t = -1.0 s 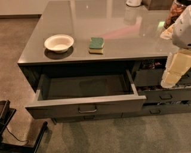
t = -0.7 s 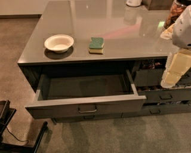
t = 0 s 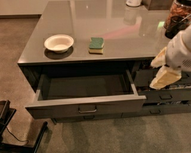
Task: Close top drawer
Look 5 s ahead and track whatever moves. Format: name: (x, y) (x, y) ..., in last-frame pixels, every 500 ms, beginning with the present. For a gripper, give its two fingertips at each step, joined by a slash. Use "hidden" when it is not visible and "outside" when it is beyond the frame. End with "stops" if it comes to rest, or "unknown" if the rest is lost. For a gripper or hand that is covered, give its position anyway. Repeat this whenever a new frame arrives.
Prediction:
dark gray drawer: (86, 94) (86, 94) (86, 94) (86, 94) (86, 94) (86, 93) (86, 92) (86, 92) (86, 92) (85, 88) (85, 84)
robot gripper with yellow fingers: (152, 65)/(151, 86) (141, 86)/(141, 91) (131, 101)/(130, 103) (126, 107)/(126, 110) (126, 108)/(126, 111) (120, 108)/(120, 111) (113, 104)/(113, 107) (113, 104)/(113, 107) (113, 103)/(113, 107) (112, 98)/(112, 101) (110, 93)/(110, 96)

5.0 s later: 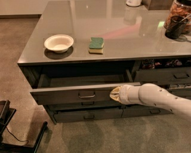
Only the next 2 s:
dark gray drawer: (85, 84) (85, 81) (84, 76) stops
robot gripper with yellow fingers: (110, 93)/(110, 96) (109, 89)/(109, 92) (106, 83)/(106, 86) (106, 84)/(106, 87) (107, 86)/(107, 89)

